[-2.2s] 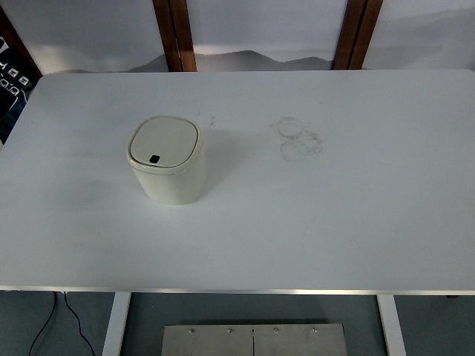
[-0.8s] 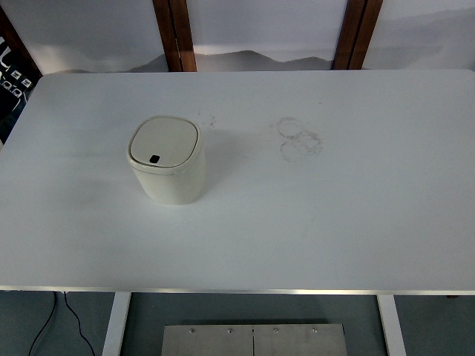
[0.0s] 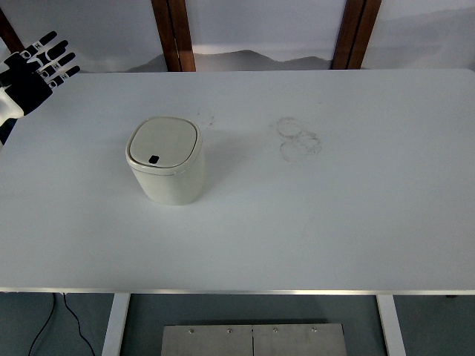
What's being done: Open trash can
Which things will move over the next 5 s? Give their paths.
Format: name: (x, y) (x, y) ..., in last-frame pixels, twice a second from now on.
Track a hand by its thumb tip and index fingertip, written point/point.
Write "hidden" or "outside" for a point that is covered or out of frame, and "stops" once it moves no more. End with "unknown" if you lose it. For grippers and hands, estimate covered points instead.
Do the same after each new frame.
black and white robot hand: (67, 43)/(55, 33) (106, 75)/(98, 36) (152, 109)/(161, 56) (138, 133)/(164, 79) (125, 156)/(166, 102) (130, 157)/(174, 104) (130, 168)/(177, 115) (124, 181)/(172, 130) (127, 193)/(176, 145) (128, 198)/(177, 150) (127, 199)/(176, 152)

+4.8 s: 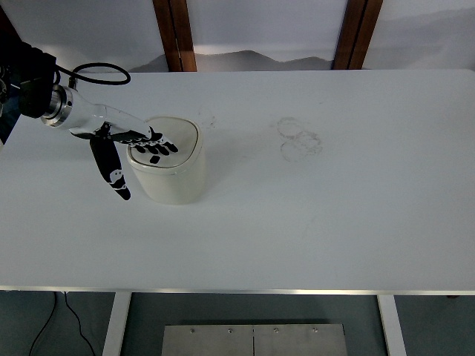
small cream trash can with hinged lid: (166, 159) (166, 159) (166, 159) (166, 154) (166, 147) stops
black and white robot hand: (128, 199)/(177, 151) (126, 200)/(174, 152) (124, 187)/(172, 138) (132, 157)/(178, 103) (140, 133)/(186, 75) outside outside outside outside (24, 13)/(11, 4) (21, 34)/(9, 22)

